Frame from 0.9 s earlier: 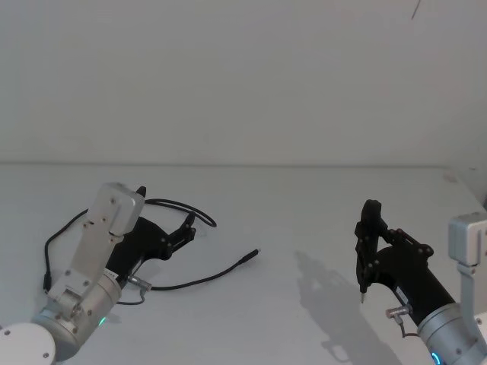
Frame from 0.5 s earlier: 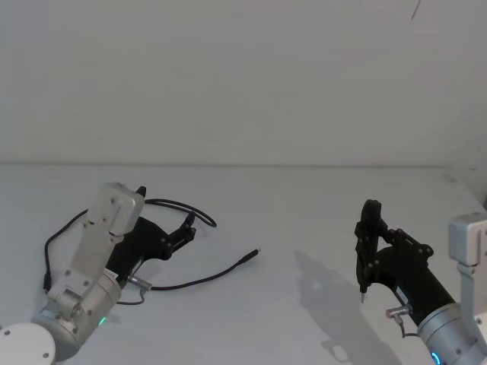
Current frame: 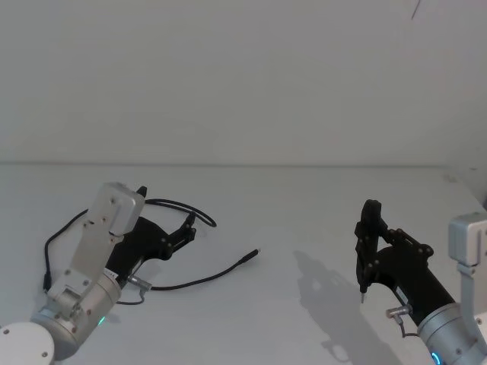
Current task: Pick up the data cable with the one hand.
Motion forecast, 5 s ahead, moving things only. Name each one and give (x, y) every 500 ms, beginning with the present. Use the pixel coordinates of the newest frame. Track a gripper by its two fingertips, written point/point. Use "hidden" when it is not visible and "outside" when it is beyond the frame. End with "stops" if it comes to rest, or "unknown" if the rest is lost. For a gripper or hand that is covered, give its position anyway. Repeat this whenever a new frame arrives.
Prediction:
robot's left gripper: (147, 186)/(195, 212) (161, 193)/(204, 225) (179, 221)/(213, 256) (184, 231)/(213, 265) (198, 238)/(223, 273) (200, 242)/(224, 276) (203, 250)/(225, 283) (212, 260)/(225, 280) (220, 273)/(225, 281) (224, 276)/(226, 278) (220, 260)/(222, 262)

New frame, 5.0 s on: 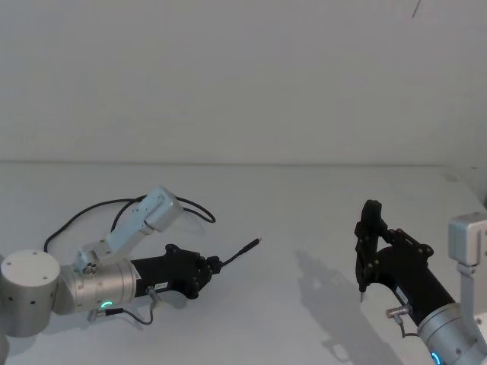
black test pen: (368, 245) (368, 245) (356, 224) (335, 196) (301, 154) (283, 151) (275, 160) (277, 174) (276, 176) stops
robot's right gripper: (361, 222)/(376, 218) (361, 222)/(376, 218) (358, 214)/(373, 210) (328, 166)/(343, 163) (299, 130)/(313, 127) (280, 131)/(294, 128) (272, 143)/(285, 140) (272, 156)/(285, 153) (274, 160)/(287, 156) (272, 158)/(285, 154) (269, 154)/(282, 150)

